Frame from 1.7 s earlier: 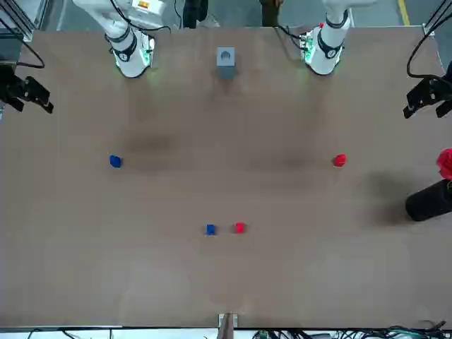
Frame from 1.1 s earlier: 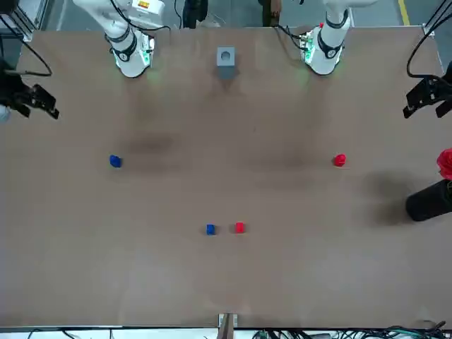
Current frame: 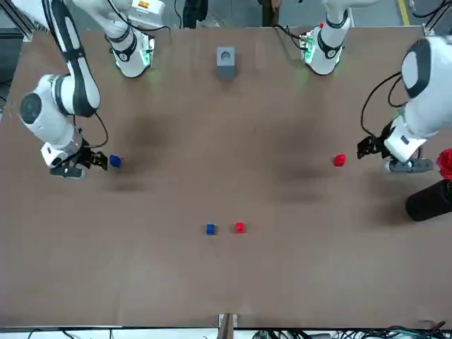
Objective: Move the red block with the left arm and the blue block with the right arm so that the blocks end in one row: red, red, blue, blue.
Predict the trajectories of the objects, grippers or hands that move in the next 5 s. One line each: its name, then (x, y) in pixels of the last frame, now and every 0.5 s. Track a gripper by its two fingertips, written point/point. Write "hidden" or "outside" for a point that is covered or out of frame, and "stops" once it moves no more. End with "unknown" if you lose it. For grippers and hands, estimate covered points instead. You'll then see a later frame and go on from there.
blue block: (115, 161) (115, 161) (116, 162) (117, 162) (118, 162) (118, 165) (117, 168) (121, 178) (129, 189) (138, 196) (148, 203)
red block: (340, 160) (340, 160) (340, 160) (340, 161) (340, 161) (339, 162) (339, 163) (332, 170) (321, 183) (308, 197) (296, 208)
left gripper: (107, 169)/(103, 157) (110, 168)/(109, 157) (114, 167)/(115, 156) (116, 167)/(117, 156) (117, 167)/(119, 157) (116, 168)/(118, 159) (115, 171)/(117, 162) (119, 181)/(123, 173) (126, 192)/(131, 183) (135, 199)/(140, 190) (145, 206)/(150, 197)
right gripper: (359, 157)/(381, 157) (347, 159)/(365, 159) (336, 160)/(349, 161) (334, 160)/(346, 162) (335, 159)/(346, 162) (336, 159)/(346, 163) (337, 160)/(345, 164) (329, 166)/(338, 170) (319, 179)/(328, 185) (306, 193)/(315, 198) (292, 204)/(302, 210)

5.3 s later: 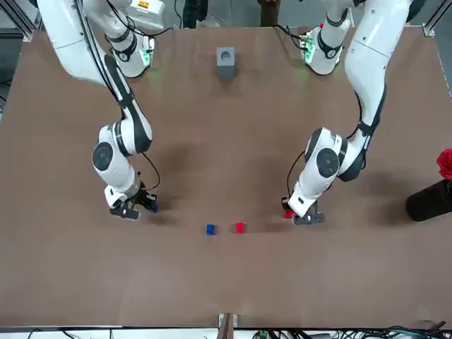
blue block: (153, 207) (160, 213) (167, 218) (171, 222) (174, 224) (178, 227) stops
red block: (289, 213) (282, 221) (275, 224) hidden hidden hidden hidden hidden (264, 227) stops
left gripper: (151, 210)/(155, 201) (157, 216)/(162, 208) (166, 223)/(170, 214) (171, 226)/(175, 217) (174, 229)/(178, 219) (177, 231)/(182, 222) (179, 232)/(184, 223) (180, 233)/(186, 225) (167, 225)/(173, 216) (109, 181)/(104, 170) (53, 126)/(25, 116)
right gripper: (285, 208)/(295, 215) (278, 217)/(288, 222) (270, 220)/(280, 226) (266, 221)/(276, 228) (263, 222)/(273, 229) (260, 224)/(270, 230) (266, 218)/(277, 225) (274, 212)/(286, 219) (296, 195)/(312, 199) (343, 169)/(366, 165) (380, 128)/(412, 128)

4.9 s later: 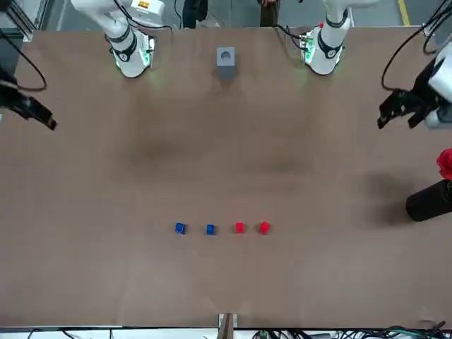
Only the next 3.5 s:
left gripper: (54, 129)/(27, 119) (49, 115)/(20, 108) (44, 102)/(13, 97) (41, 96)/(9, 93) stops
right gripper: (379, 128)/(411, 128) (383, 127)/(416, 127) (387, 127)/(420, 127) stops

